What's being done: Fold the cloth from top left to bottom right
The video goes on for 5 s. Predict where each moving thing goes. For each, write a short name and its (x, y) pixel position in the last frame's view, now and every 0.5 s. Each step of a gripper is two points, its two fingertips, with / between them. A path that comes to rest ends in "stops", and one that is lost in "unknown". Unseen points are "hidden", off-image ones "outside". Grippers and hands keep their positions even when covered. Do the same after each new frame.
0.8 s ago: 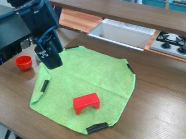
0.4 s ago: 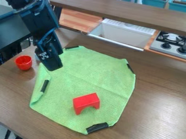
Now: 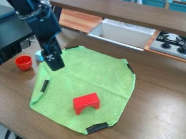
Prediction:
black robot gripper: (59, 68)/(58, 55) (61, 57)/(59, 46) (66, 49)/(63, 40) (70, 47)/(67, 39) (74, 45)/(70, 37) (74, 47)/(71, 39) (72, 52)/(69, 44) (71, 54)/(68, 47) (71, 54)/(69, 50) (72, 52)/(71, 50) (70, 64)/(70, 62)

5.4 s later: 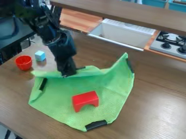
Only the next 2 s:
green cloth with black tape: (84, 93) (85, 96) (87, 99) (88, 102) (87, 104)
black robot gripper: (67, 76)/(69, 74) (69, 95)/(72, 91) (70, 114)/(74, 107) (73, 130)/(77, 121) (78, 129)/(79, 120)

